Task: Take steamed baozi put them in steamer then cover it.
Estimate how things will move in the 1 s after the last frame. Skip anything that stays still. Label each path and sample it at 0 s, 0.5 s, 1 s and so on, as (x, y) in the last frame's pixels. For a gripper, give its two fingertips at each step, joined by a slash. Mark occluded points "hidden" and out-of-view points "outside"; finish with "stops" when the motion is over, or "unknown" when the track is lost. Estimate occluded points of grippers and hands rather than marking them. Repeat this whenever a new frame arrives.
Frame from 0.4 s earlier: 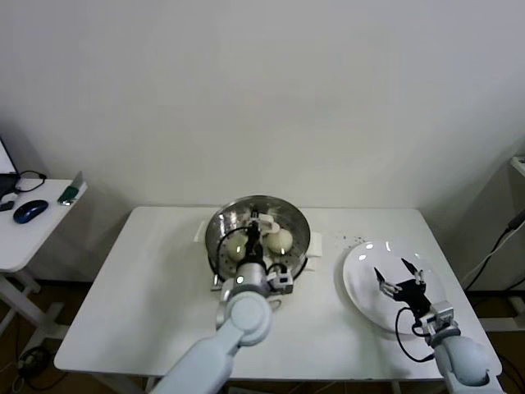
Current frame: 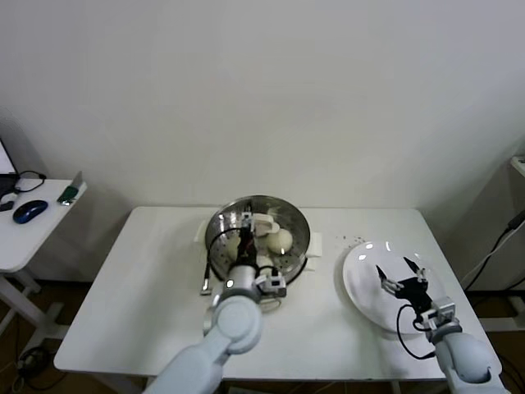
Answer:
robot's left gripper: (251, 200)/(254, 218) (224, 201)/(237, 226) (146, 233)/(178, 249)

